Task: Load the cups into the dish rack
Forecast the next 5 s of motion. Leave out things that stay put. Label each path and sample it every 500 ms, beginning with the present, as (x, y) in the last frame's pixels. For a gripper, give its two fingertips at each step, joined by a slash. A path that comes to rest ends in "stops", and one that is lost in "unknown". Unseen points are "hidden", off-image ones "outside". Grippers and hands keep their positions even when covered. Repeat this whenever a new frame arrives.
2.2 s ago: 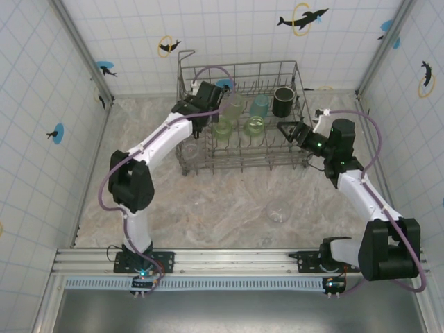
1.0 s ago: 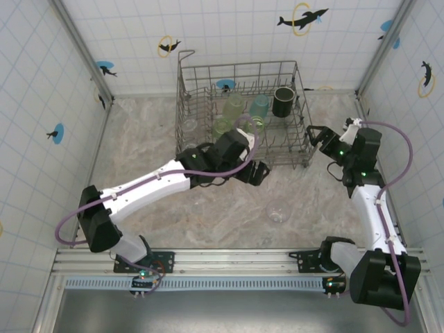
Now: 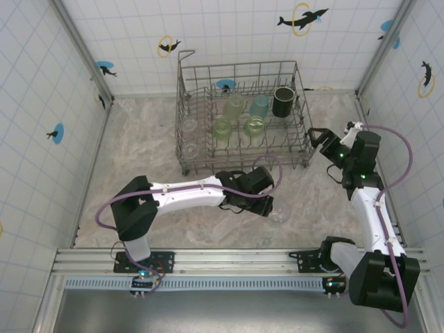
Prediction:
clear plastic cup: (278, 211) (280, 209) (282, 201) (281, 157) (268, 130) (256, 113) (247, 100) (244, 95) (242, 96) (233, 96) (223, 96)
robot's left gripper: (254, 204)/(270, 209) (271, 206)/(271, 206) (273, 202)/(273, 202) (266, 158)/(267, 158) (254, 133)/(254, 133) (244, 117)/(244, 117) (238, 106)/(238, 106) (235, 102)/(235, 102) (234, 104)/(235, 101) (195, 90)/(202, 75) (154, 110)/(171, 97)
robot's right gripper: (310, 130)/(324, 141) (309, 134)/(323, 146) (310, 132)/(324, 144) (309, 132)/(322, 145) (304, 119)/(314, 130) (281, 111)/(286, 119) (266, 99)/(266, 107) (253, 86)/(250, 96) (249, 87)/(247, 95) (242, 73)/(245, 80) (218, 70)/(230, 73)

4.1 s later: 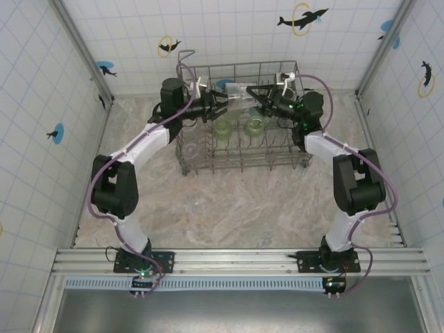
clear plastic cup: (242, 96) (231, 96) (220, 96) (210, 97) (202, 101) (203, 105) (212, 108) (217, 110) stops
grey wire dish rack: (242, 118) (242, 118) (242, 118) (242, 118) (243, 117) (253, 116) (267, 116) (272, 116) stops
black mug: (283, 102) (283, 102) (283, 102) (283, 102) (283, 102) (292, 100) (303, 99) (307, 99) stops
teal cup: (259, 107) (259, 107) (259, 107) (260, 107) (260, 106) (269, 104) (280, 103) (284, 103) stops
tall pale green cup: (233, 107) (233, 107) (233, 107) (233, 107) (234, 107) (243, 106) (254, 105) (258, 105) stops
short green glass: (222, 128) (222, 128) (222, 128) (222, 128) (223, 128) (233, 128) (245, 127) (249, 128) stops
short green glass: (255, 126) (255, 126) (255, 126) (255, 126) (255, 126) (265, 125) (277, 123) (282, 123) stops
small clear glass: (191, 151) (191, 151) (191, 151) (191, 151) (192, 151) (203, 150) (217, 150) (222, 151) stops
small clear glass: (190, 127) (190, 127) (190, 127) (190, 127) (191, 127) (201, 126) (214, 127) (219, 128) stops
robot's left gripper: (232, 106)/(234, 99) (186, 87)/(193, 73) (148, 117)/(167, 105) (144, 129)/(165, 119) (153, 122)/(173, 112) (165, 107)/(186, 99) (181, 109)/(202, 101) (184, 110)/(206, 102) (175, 122)/(197, 113) (157, 127)/(179, 118) (142, 145)/(164, 134)
robot's right gripper: (248, 88)/(246, 95) (239, 69)/(243, 75) (216, 73)/(228, 76) (207, 91)/(221, 92) (199, 94)/(213, 92) (199, 99)/(213, 95) (207, 105)/(221, 100) (210, 111)/(227, 104) (211, 109)/(230, 102) (228, 64)/(252, 61) (316, 86)/(340, 94)

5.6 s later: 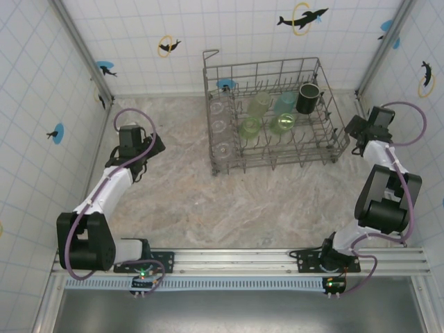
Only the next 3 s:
clear plastic cup: (217, 110) (209, 106) (189, 101) stops
grey wire dish rack: (272, 116) (262, 114) (238, 113) stops
black mug: (307, 99) (300, 98) (281, 100) stops
teal cup: (284, 103) (277, 102) (257, 102) stops
tall pale green cup: (259, 105) (251, 103) (231, 100) stops
short green glass: (250, 128) (241, 125) (218, 122) stops
short green glass: (282, 123) (273, 122) (250, 122) stops
small clear glass: (223, 151) (211, 148) (183, 142) stops
small clear glass: (219, 128) (210, 124) (187, 117) stops
robot's left gripper: (138, 150)/(159, 139) (140, 152)/(160, 141) (140, 152)/(160, 141) (122, 170)/(141, 156) (115, 192)/(135, 178) (122, 177)/(144, 168) (125, 176)/(147, 168)
robot's right gripper: (354, 123)/(376, 135) (340, 115)/(364, 123) (316, 122)/(341, 127) (329, 151)/(351, 161) (318, 174)/(341, 182) (310, 164)/(335, 168) (312, 168)/(336, 172)

